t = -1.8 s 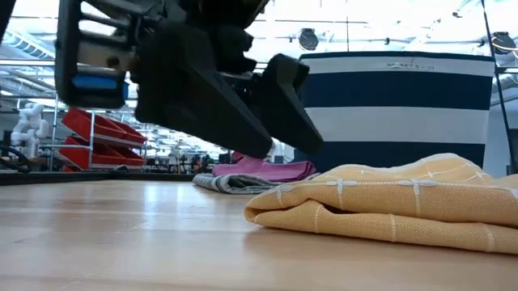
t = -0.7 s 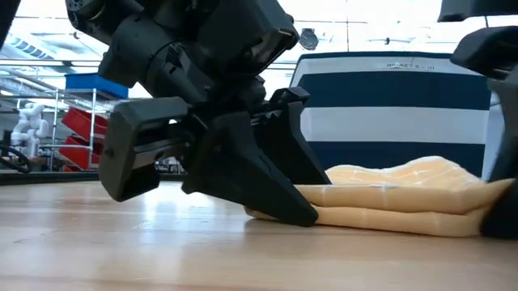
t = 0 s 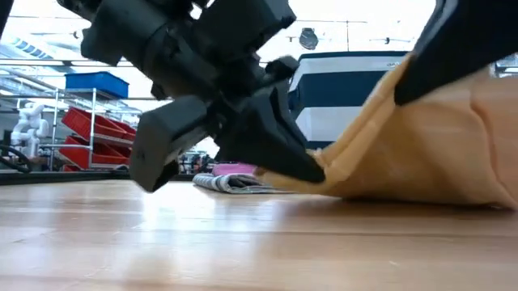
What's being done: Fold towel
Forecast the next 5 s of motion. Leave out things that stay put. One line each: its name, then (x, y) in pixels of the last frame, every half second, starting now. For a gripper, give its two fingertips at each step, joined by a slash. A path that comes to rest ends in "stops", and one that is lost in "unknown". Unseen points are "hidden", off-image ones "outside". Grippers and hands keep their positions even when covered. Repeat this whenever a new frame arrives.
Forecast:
yellow checked towel: (409, 141) (344, 99) (310, 82) (275, 65) (265, 79) (254, 93) (239, 109) (231, 114) (235, 117) (245, 131) (258, 138)
robot's left gripper: (319, 180)/(318, 181) (278, 49)/(278, 49) outside outside (237, 27)/(237, 27) (222, 64)/(222, 64) (211, 73)/(211, 73) (209, 79)/(209, 79) (212, 81)/(212, 81) (223, 90)/(223, 90) (229, 127)/(229, 127)
robot's right gripper: (391, 116)/(391, 116) (352, 46)/(352, 46) outside outside (262, 23)/(262, 23) (256, 51)/(256, 51) (248, 68)/(248, 68) (248, 82)/(248, 82) (253, 87)/(253, 87) (263, 101)/(263, 101) (280, 132)/(280, 132)

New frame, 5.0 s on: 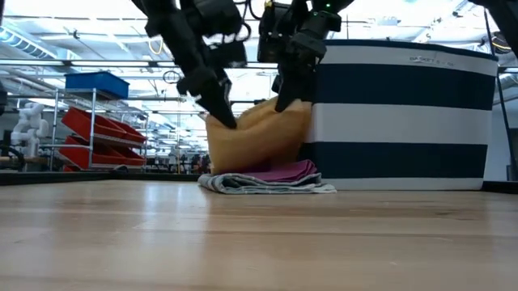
yellow checked towel: (258, 138) (253, 155) (254, 162) (253, 164) (253, 164) (253, 164) (253, 164) (253, 164) (253, 164) (249, 167) (268, 168)
grey checked towel: (265, 184) (261, 184) (256, 184) (256, 184) (256, 184) (256, 184) (256, 184) (256, 184) (256, 184) (252, 185) (267, 187)
navy and white striped basket: (393, 116) (397, 114) (395, 103) (383, 112) stops
robot's left gripper: (229, 127)/(229, 127) (225, 155)/(225, 155) (225, 155)/(225, 155) (232, 151)/(222, 152) (230, 151)/(216, 155) (227, 142)/(213, 152) (234, 121)/(218, 135) (225, 138)/(214, 153) (215, 130)/(207, 148) (208, 125)/(197, 143) (191, 127)/(180, 146)
robot's right gripper: (280, 132)/(280, 132) (286, 136)/(285, 138) (282, 93)/(279, 93) (286, 36)/(287, 39) (296, 31)/(291, 39) (335, 40)/(321, 51) (365, 122)/(348, 118) (298, 161)/(290, 143) (260, 186)/(258, 170) (246, 214)/(247, 203) (267, 224)/(267, 223)

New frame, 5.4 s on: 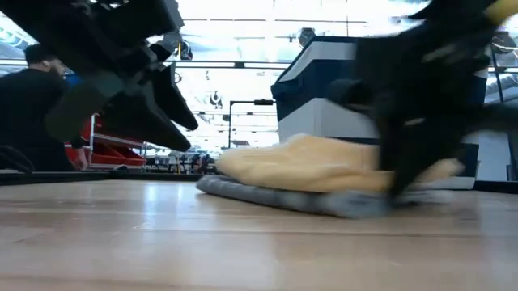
yellow checked towel: (332, 166) (354, 166) (376, 166) (374, 168) (366, 170) (358, 172) (308, 172) (283, 171) stops
pink towel: hidden hidden hidden hidden hidden hidden hidden hidden hidden (290, 192) (305, 190)
grey checked towel: (317, 196) (344, 200) (371, 205) (373, 205) (369, 205) (365, 205) (302, 207) (271, 208) (271, 208) (273, 208) (284, 201)
robot's left gripper: (195, 127)/(186, 148) (246, 131)/(226, 152) (279, 179)/(252, 209) (287, 180)/(268, 208) (273, 166)/(263, 191) (263, 157)/(253, 180) (241, 124)/(235, 149) (265, 124)/(259, 136) (254, 164)/(245, 171) (253, 184)/(244, 195) (253, 180)/(247, 194)
robot's right gripper: (369, 217)/(368, 216) (476, 216)/(472, 215) (493, 219)/(465, 212) (487, 174)/(443, 169) (467, 164)/(453, 154) (466, 222)/(458, 211) (334, 134)/(328, 145) (390, 134)/(388, 131) (354, 132)/(358, 127) (335, 137)/(339, 132) (350, 186)/(353, 185)

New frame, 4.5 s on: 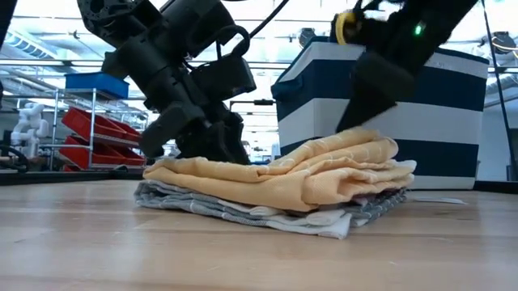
yellow checked towel: (285, 171) (286, 170) (287, 169) (287, 168) (287, 168) (287, 169) (288, 172) (289, 168) (287, 163) (282, 159) (266, 154)
pink towel: (290, 192) (305, 190) (312, 189) (312, 189) (312, 189) (312, 189) (317, 189) (318, 187) (315, 184) (311, 177) (298, 167)
grey checked towel: (273, 208) (284, 201) (289, 199) (289, 199) (289, 199) (289, 199) (292, 199) (291, 197) (289, 195) (285, 192) (271, 184)
robot's left gripper: (253, 184)/(244, 195) (253, 180)/(247, 194) (260, 145)/(255, 156) (292, 105)/(288, 108) (291, 125)/(284, 124) (299, 153)/(294, 156) (300, 192)/(295, 198) (299, 198)/(292, 203) (297, 201)/(290, 207) (298, 146)/(291, 150) (293, 131)/(284, 133)
robot's right gripper: (335, 137)/(339, 132) (350, 186)/(353, 185) (372, 155)/(363, 152) (374, 146)/(348, 137) (379, 111)/(347, 102) (358, 150)/(331, 135) (374, 222)/(338, 190) (339, 232)/(320, 196) (329, 216)/(326, 209) (323, 215)/(322, 212) (304, 203)/(303, 201)

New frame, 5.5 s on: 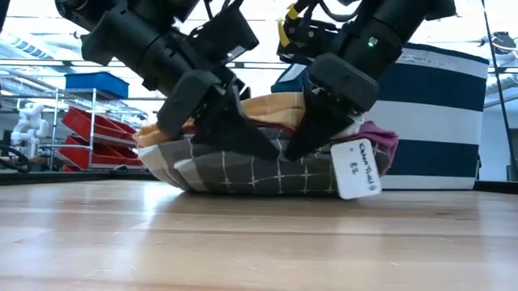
yellow checked towel: (253, 127) (268, 125) (281, 124) (297, 54) (306, 12) hidden (323, 24) (320, 58) (308, 71) (272, 52) (242, 37)
pink towel: (290, 145) (301, 145) (311, 145) (324, 62) (332, 12) hidden (336, 21) (336, 47) hidden (267, 47) (252, 40)
grey checked towel: (267, 163) (283, 159) (291, 159) (299, 79) (305, 19) (312, 7) (320, 33) (318, 67) (306, 79) (270, 60) (240, 45)
navy and white striped basket: (380, 114) (380, 114) (380, 114) (380, 114) (380, 114) (380, 114) (380, 114) (380, 114) (367, 114) (338, 111) (310, 108)
robot's left gripper: (277, 139)/(275, 153) (248, 150)/(246, 172) (246, 152)/(245, 156) (268, 63)/(269, 66) outside outside (304, 9)/(305, 10) (307, 40)/(308, 42) (291, 60)/(291, 62) (258, 41)/(258, 42) (230, 39)/(230, 40)
robot's right gripper: (287, 166)/(288, 165) (298, 164)/(299, 163) (308, 168)/(308, 167) (314, 82)/(315, 82) outside outside (332, 16)/(333, 15) (328, 58)/(329, 57) (300, 77)/(301, 77) (259, 47)/(260, 48) (218, 37)/(219, 39)

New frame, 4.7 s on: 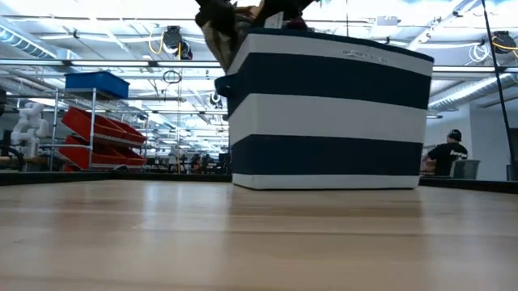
yellow checked towel: (257, 44) (232, 32) (243, 16) (283, 54) hidden hidden hidden hidden hidden hidden hidden
pink towel: (267, 47) (241, 35) (255, 20) (297, 57) (314, 77) (321, 68) hidden hidden hidden hidden hidden
grey checked towel: (255, 53) (231, 40) (244, 26) hidden hidden hidden hidden hidden hidden hidden hidden
navy and white striped basket: (326, 110) (299, 106) (295, 106) (295, 106) (295, 106) (300, 101) (301, 97) stops
robot's left gripper: (246, 41)/(245, 43) (226, 36)/(226, 37) (244, 20)/(244, 20) (270, 45)/(270, 46) (273, 72)/(272, 73) (266, 77)/(265, 78) (259, 77)/(256, 77) (268, 70)/(267, 71) (260, 84)/(259, 86) (254, 107)/(252, 108) (241, 121)/(235, 122)
robot's right gripper: (247, 39)/(248, 40) (205, 24)/(206, 26) (225, 10)/(226, 11) (302, 48)/(302, 48) (313, 79)/(313, 79) (312, 61)/(311, 63) (309, 57)/(308, 58) (315, 68)/(315, 69) (307, 83)/(307, 83) (309, 112)/(308, 112) (342, 107)/(338, 114)

